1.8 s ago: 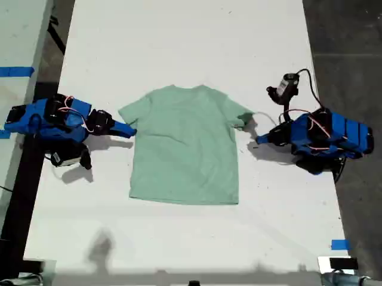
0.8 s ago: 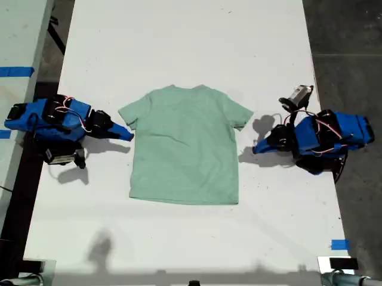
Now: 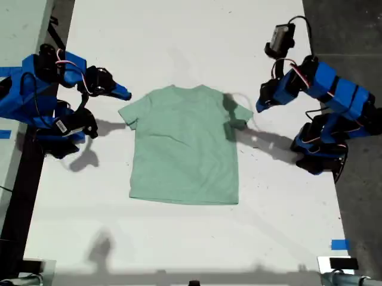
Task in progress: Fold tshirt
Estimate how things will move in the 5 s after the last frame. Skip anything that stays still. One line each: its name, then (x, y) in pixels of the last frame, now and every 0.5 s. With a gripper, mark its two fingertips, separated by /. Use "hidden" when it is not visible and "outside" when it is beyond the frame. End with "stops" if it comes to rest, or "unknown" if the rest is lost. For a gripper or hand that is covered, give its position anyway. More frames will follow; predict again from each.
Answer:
mint green t-shirt: (185, 144) (185, 144) (185, 144) (188, 143) (199, 141) (199, 139) (197, 140) (196, 141) (196, 141) (196, 141) (192, 139)
robot's left gripper: (128, 98)/(128, 98) (127, 88)/(128, 88) (132, 90)/(133, 90) (133, 92)/(133, 92) (132, 94)/(133, 94) (131, 93)/(132, 93) (132, 96)/(133, 96) (133, 97)/(137, 96) (136, 96)/(149, 96) (136, 107)/(148, 108) (133, 91)/(133, 91)
robot's right gripper: (260, 108)/(260, 108) (264, 94)/(252, 96) (256, 106)/(241, 109) (252, 109)/(246, 110) (260, 102)/(259, 102) (232, 91)/(232, 92) (206, 113)/(204, 114) (215, 99)/(202, 102) (243, 102)/(232, 106) (256, 105)/(247, 107) (260, 107)/(251, 109)

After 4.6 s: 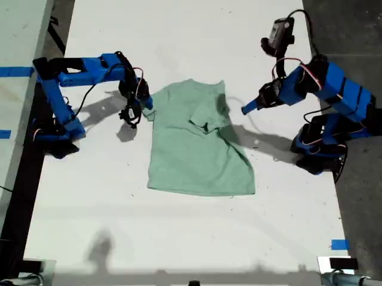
mint green t-shirt: (196, 141) (191, 138) (186, 136) (181, 135) (181, 135) (182, 135) (183, 135) (187, 135) (187, 136) (184, 135) (184, 135)
robot's left gripper: (138, 106)/(146, 107) (130, 85)/(130, 84) (171, 97)/(172, 97) (178, 102)/(196, 104) (142, 110)/(152, 110) (143, 133)/(155, 134) stops
robot's right gripper: (257, 106)/(248, 108) (261, 108)/(252, 110) (261, 110)/(252, 112) (264, 115)/(255, 117) (251, 127)/(240, 132) (243, 148)/(232, 154) (238, 155)/(237, 156) (246, 149)/(246, 149) (228, 149)/(228, 149) (209, 155)/(209, 155) (209, 163)/(197, 171)

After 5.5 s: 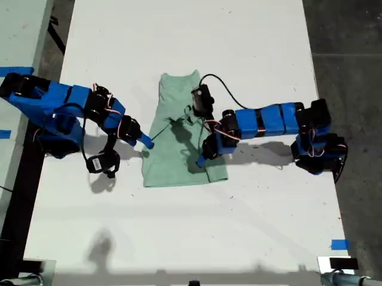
mint green t-shirt: (183, 135) (183, 135) (175, 135) (175, 134) (177, 133) (177, 133) (177, 133) (178, 134) (180, 137) (185, 150) (186, 142)
robot's left gripper: (136, 145)/(147, 147) (138, 158)/(146, 160) (138, 153)/(138, 153) (150, 152)/(150, 153) (156, 153)/(171, 157) (144, 151)/(159, 154) (135, 170)/(148, 172) (146, 182)/(157, 185) (154, 184)/(154, 184) (162, 200)/(162, 200) (171, 169)/(172, 169)
robot's right gripper: (216, 155)/(203, 163) (216, 156)/(203, 163) (216, 157)/(204, 165) (216, 157)/(204, 165) (217, 160)/(205, 168) (216, 158)/(203, 165) (217, 162)/(201, 171) (213, 171)/(197, 180) (207, 177)/(206, 178) (219, 190)/(218, 191) (208, 156)/(207, 157)

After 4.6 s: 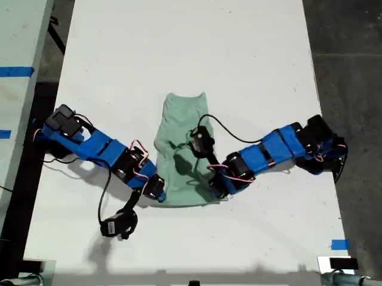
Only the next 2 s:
mint green t-shirt: (186, 153) (186, 139) (186, 125) (186, 114) (186, 114)
robot's left gripper: (161, 203)/(161, 203) (175, 151)/(176, 151) (175, 106)/(175, 106) (129, 53)/(143, 43) (136, 121)/(138, 120)
robot's right gripper: (219, 192)/(218, 192) (207, 144)/(206, 144) (208, 108)/(206, 109) (272, 63)/(253, 58) (266, 112)/(262, 111)

